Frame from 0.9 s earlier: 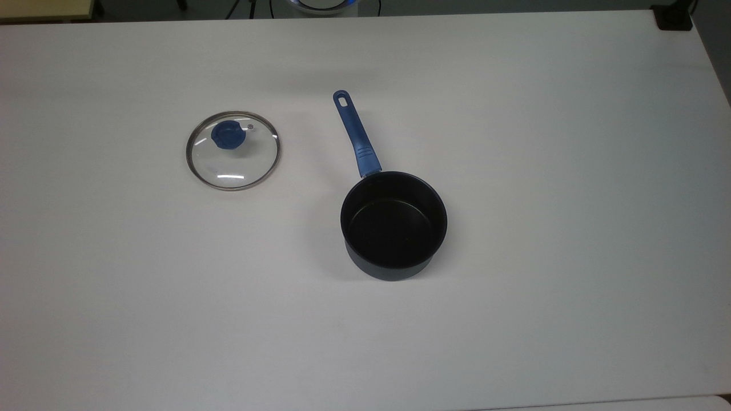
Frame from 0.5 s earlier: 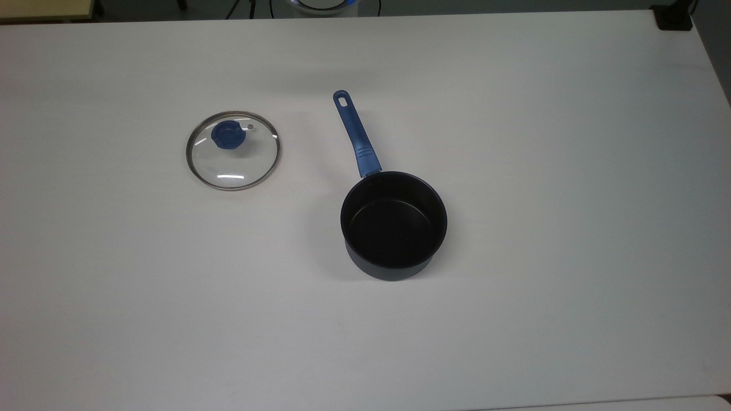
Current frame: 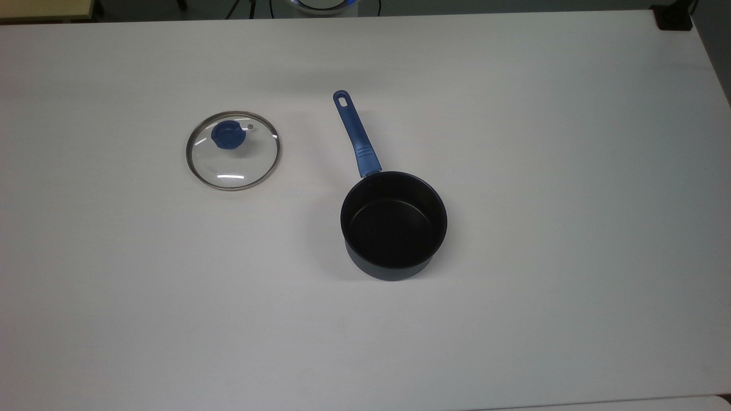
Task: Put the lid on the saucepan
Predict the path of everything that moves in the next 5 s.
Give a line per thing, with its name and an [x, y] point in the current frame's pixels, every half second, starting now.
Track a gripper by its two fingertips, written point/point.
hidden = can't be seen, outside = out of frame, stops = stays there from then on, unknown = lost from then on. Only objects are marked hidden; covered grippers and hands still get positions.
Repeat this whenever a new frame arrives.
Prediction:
glass lid with blue knob: [233, 150] [233, 150] [233, 150] [233, 150] [233, 150] [233, 150] [237, 147] [237, 141] [245, 135] [291, 136] [351, 173]
gripper: outside outside [154, 10]/[217, 3] [146, 69]/[201, 64] [182, 113]/[232, 107] [205, 134]/[253, 129] [225, 150]/[252, 148] [229, 148]/[251, 147] [230, 138]/[253, 137] [274, 140]/[301, 142] [336, 177]/[364, 178]

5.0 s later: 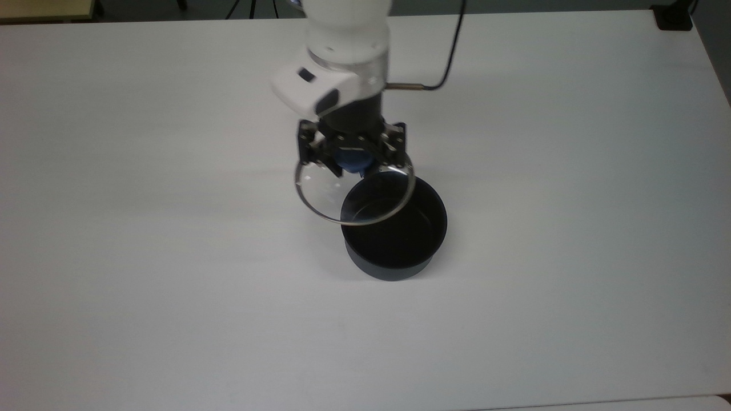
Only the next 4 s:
glass lid with blue knob: [354, 175] [396, 204] [404, 219] [402, 225] stops
gripper: [339, 178]/[367, 179] [385, 209]/[411, 208] [394, 222]/[419, 221] [392, 231]/[417, 230] [387, 231]/[419, 229] [377, 221]/[430, 218] [359, 163]/[419, 167] [297, 51]/[360, 64] [264, 28]/[327, 35]

